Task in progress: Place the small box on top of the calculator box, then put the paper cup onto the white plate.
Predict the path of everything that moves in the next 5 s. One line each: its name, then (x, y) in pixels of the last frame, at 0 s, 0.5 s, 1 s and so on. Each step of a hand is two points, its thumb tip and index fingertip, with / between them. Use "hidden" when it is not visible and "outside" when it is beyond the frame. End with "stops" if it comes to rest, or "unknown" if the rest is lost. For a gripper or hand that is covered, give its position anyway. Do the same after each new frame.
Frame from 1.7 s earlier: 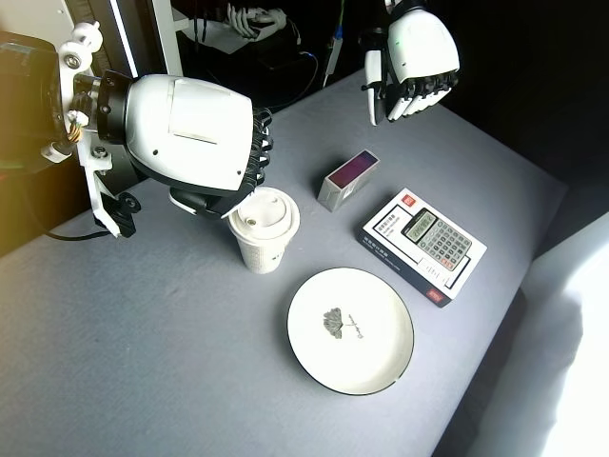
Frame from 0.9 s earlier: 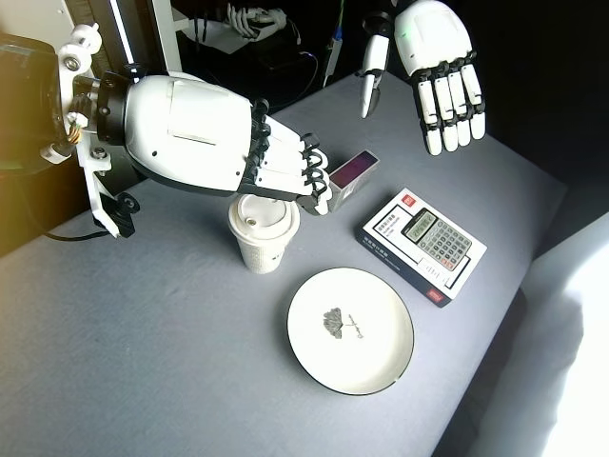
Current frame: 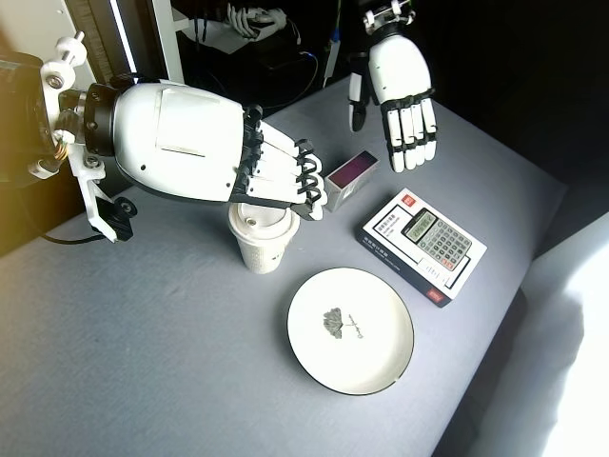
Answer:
small purple and white box: (348, 180) (348, 180) (347, 179) (344, 176) (349, 177) (373, 188) (401, 204) (420, 219) stops
left robot hand: (259, 169)/(304, 174) (259, 169)/(305, 174) (259, 169)/(305, 174) (259, 169)/(302, 175) (259, 169)/(300, 175) (259, 169)/(300, 175) (259, 169)/(300, 175) (261, 169)/(302, 175) (267, 169)/(309, 172) (273, 172)/(328, 170) (272, 177)/(346, 169)
right robot hand: (355, 129)/(399, 170) (347, 144)/(384, 185) (342, 154)/(372, 192) (342, 157)/(361, 188) (348, 162)/(363, 188) (372, 171)/(389, 197) (399, 185)/(418, 213) (418, 201)/(437, 228) (406, 208)/(450, 244) (393, 205)/(468, 246) (371, 173)/(465, 218)

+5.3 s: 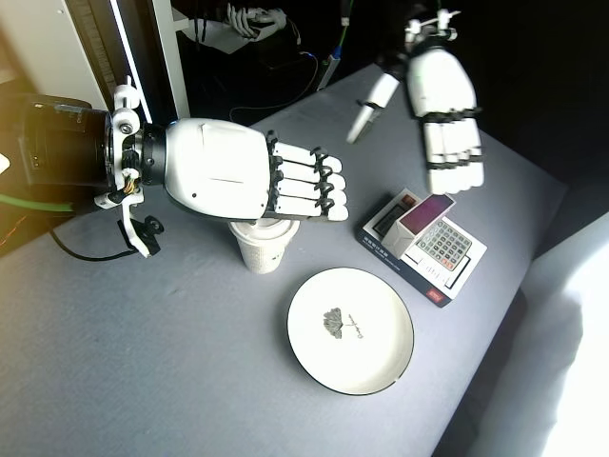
white lidded paper cup: (264, 229) (264, 229) (264, 229) (264, 229) (266, 232) (265, 229) (263, 228) (260, 227) (279, 223) (348, 250) (375, 301)
left robot hand: (265, 176)/(339, 167) (254, 180)/(327, 178) (247, 193)/(321, 198) (247, 200)/(328, 204) (248, 206)/(326, 211) (246, 208)/(307, 210) (245, 208)/(304, 209) (243, 208)/(303, 210) (261, 203)/(324, 208) (326, 226)/(396, 239) (347, 275)/(419, 304)
right robot hand: (350, 141)/(438, 193) (307, 109)/(360, 169) (302, 97)/(336, 157) (301, 92)/(327, 154) (300, 92)/(325, 154) (297, 98)/(321, 158) stops

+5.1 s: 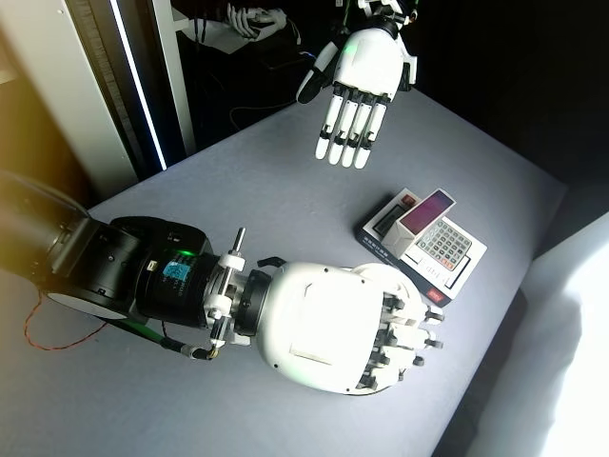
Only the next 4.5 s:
white lidded paper cup: (378, 312) (366, 310) (364, 308) (364, 307) (366, 307) (366, 304) stops
left robot hand: (349, 287)/(422, 318) (337, 288)/(407, 320) (335, 286)/(406, 318) (334, 285)/(409, 318) (334, 282)/(422, 321) (333, 272)/(433, 321) (324, 264)/(431, 310) (312, 257)/(423, 296) (292, 253)/(421, 283) (238, 233)/(369, 242)

